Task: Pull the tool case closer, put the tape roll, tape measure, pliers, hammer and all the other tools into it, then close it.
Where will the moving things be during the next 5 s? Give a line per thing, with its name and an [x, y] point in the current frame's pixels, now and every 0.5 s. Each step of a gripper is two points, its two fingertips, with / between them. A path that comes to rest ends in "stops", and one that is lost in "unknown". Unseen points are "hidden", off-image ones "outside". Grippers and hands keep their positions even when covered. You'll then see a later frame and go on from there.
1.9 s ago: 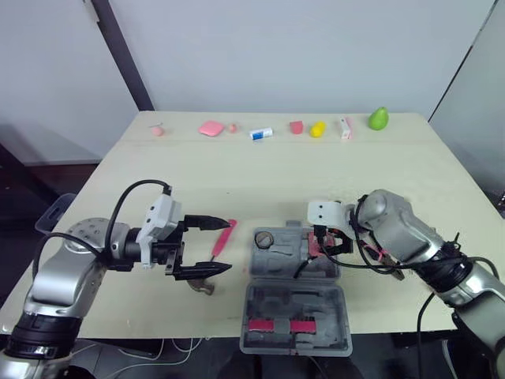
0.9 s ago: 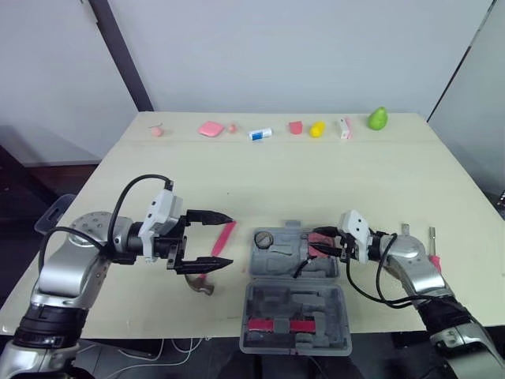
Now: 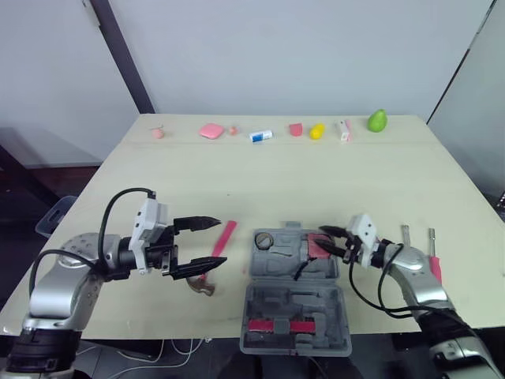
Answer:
pink and black pliers: [375, 249] [375, 249] [375, 249] [375, 249] [375, 249] [375, 249] [373, 248] [374, 245] [320, 251] [301, 258] [286, 263]
left gripper: [222, 222]/[227, 258] [170, 249]/[189, 274] [178, 245]/[194, 273] [185, 241]/[199, 272] [209, 238]/[216, 275] [244, 237]/[240, 282] [253, 235]/[248, 283] [252, 236]/[246, 283] [236, 231]/[230, 273] [227, 233]/[222, 275] [220, 235]/[216, 277]
right gripper: [314, 241]/[318, 227] [388, 270]/[411, 245] [393, 272]/[417, 249] [399, 275]/[422, 253] [390, 272]/[413, 253] [372, 265]/[394, 249] [376, 261]/[382, 255] [380, 258]/[384, 251] [334, 263]/[337, 252] [315, 264]/[317, 254] [299, 264]/[299, 255]

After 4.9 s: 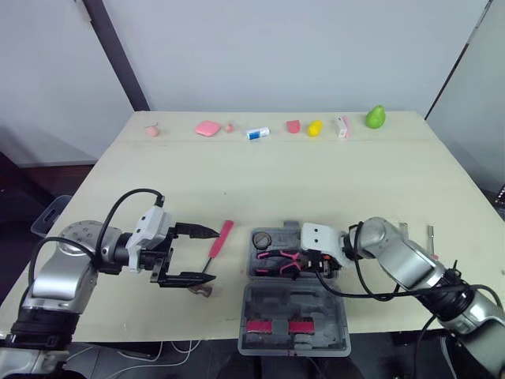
left gripper: [220, 235]/[216, 277] [220, 235]/[216, 277] [220, 235]/[216, 276] [220, 235]/[216, 276] [220, 233]/[219, 272] [213, 235]/[216, 271] [176, 256]/[189, 283] [162, 267]/[178, 289] [182, 263]/[193, 287] [202, 260]/[207, 284] [223, 276]/[224, 278]
right gripper: [300, 265]/[301, 256] [294, 261]/[295, 253] [288, 258]/[289, 250] [285, 257]/[286, 251] [287, 256]/[288, 252] [302, 259]/[306, 254] [372, 273]/[392, 262] [408, 280]/[434, 266] [393, 276]/[411, 262] [378, 271]/[387, 259] [356, 279]/[357, 276]

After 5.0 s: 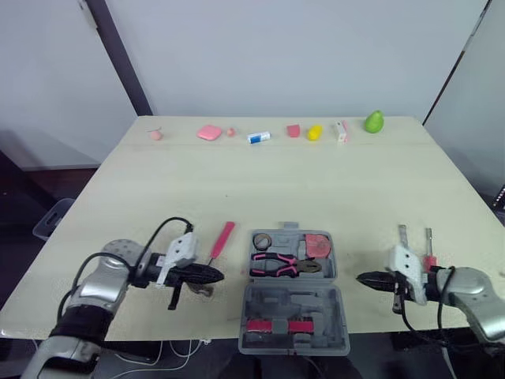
grey tool case: [294, 291] [294, 291] [294, 291] [295, 290] [294, 282] [295, 273] [298, 267] [297, 266] stops
pink tape measure: [319, 245] [319, 245] [319, 245] [319, 244] [318, 239] [317, 232] [318, 227] [318, 226] stops
black tape roll: [263, 241] [263, 241] [263, 241] [264, 240] [264, 234] [265, 228] [266, 225] stops
pink and black pliers: [284, 265] [284, 265] [284, 265] [285, 264] [286, 257] [286, 249] [288, 244] stops
left gripper: [223, 276]/[224, 278] [236, 285]/[236, 287] [242, 284]/[242, 286] [251, 280]/[251, 282] [255, 270]/[255, 272] [257, 262]/[257, 264] [260, 257]/[260, 260] [259, 256]/[259, 258] stops
right gripper: [356, 279]/[357, 276] [340, 287]/[340, 284] [334, 284]/[334, 282] [331, 282]/[331, 280] [330, 275]/[330, 273] [330, 266]/[330, 263] [331, 260]/[331, 257] [330, 259]/[330, 256] stops

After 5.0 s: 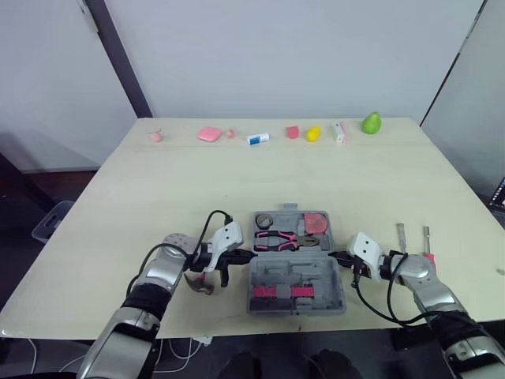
left gripper: [258, 253]/[258, 256] [258, 253]/[258, 256] [258, 253]/[258, 256] [257, 254]/[257, 256] [258, 254]/[258, 257] [246, 260]/[246, 262] [204, 256]/[204, 259] [145, 268]/[161, 279] [139, 259]/[162, 281] [198, 234]/[210, 267] [225, 226]/[230, 265]
right gripper: [327, 256]/[327, 253] [328, 255]/[328, 253] [328, 254]/[328, 252] [328, 255]/[328, 252] [328, 256]/[328, 253] [339, 257]/[339, 254] [392, 262]/[393, 259] [446, 285]/[468, 280] [447, 290]/[480, 281] [401, 241]/[431, 234] [393, 234]/[412, 230]

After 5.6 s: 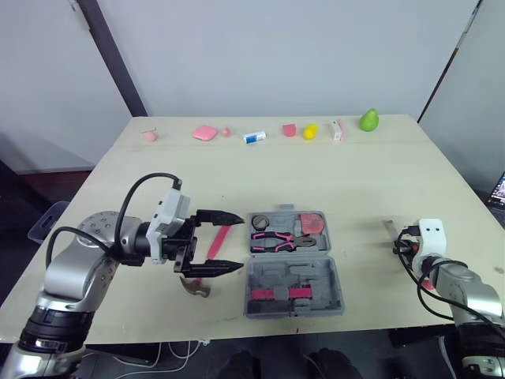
clear tester screwdriver: [398, 241] [362, 237] [322, 246] [293, 262] [286, 264] [280, 265] stops
left gripper: [245, 221]/[245, 265] [240, 223]/[238, 266] [229, 228]/[226, 270] [216, 234]/[213, 275] [215, 237]/[211, 279] stops
right gripper: [396, 242]/[401, 241] [359, 240]/[363, 236] [320, 249]/[322, 243] [292, 264]/[292, 259] [283, 266]/[284, 262] [275, 268]/[275, 265] [283, 261]/[283, 258] [276, 262]/[277, 258] stops

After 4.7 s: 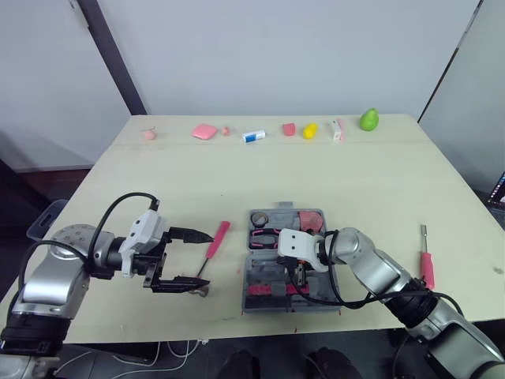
pink-handled hammer: [211, 261] [211, 261] [211, 261] [211, 261] [211, 261] [211, 261] [211, 261] [211, 261] [210, 261] [207, 262] [205, 272]
left gripper: [214, 240]/[210, 282] [214, 240]/[210, 282] [214, 240]/[210, 281] [200, 238]/[203, 273] [165, 243]/[181, 267] [123, 279]/[147, 295] [137, 272]/[161, 290] [187, 253]/[210, 269] [198, 254]/[221, 260] [205, 261]/[210, 262] [202, 272]/[208, 272]
right gripper: [276, 262]/[277, 259] [276, 265]/[277, 261] [277, 264]/[278, 261] [300, 252]/[301, 249] [357, 243]/[364, 239] [417, 285]/[446, 274] [431, 295]/[460, 284] [386, 276]/[404, 250] [362, 273]/[373, 237] [354, 273]/[364, 235] [348, 287]/[351, 241]

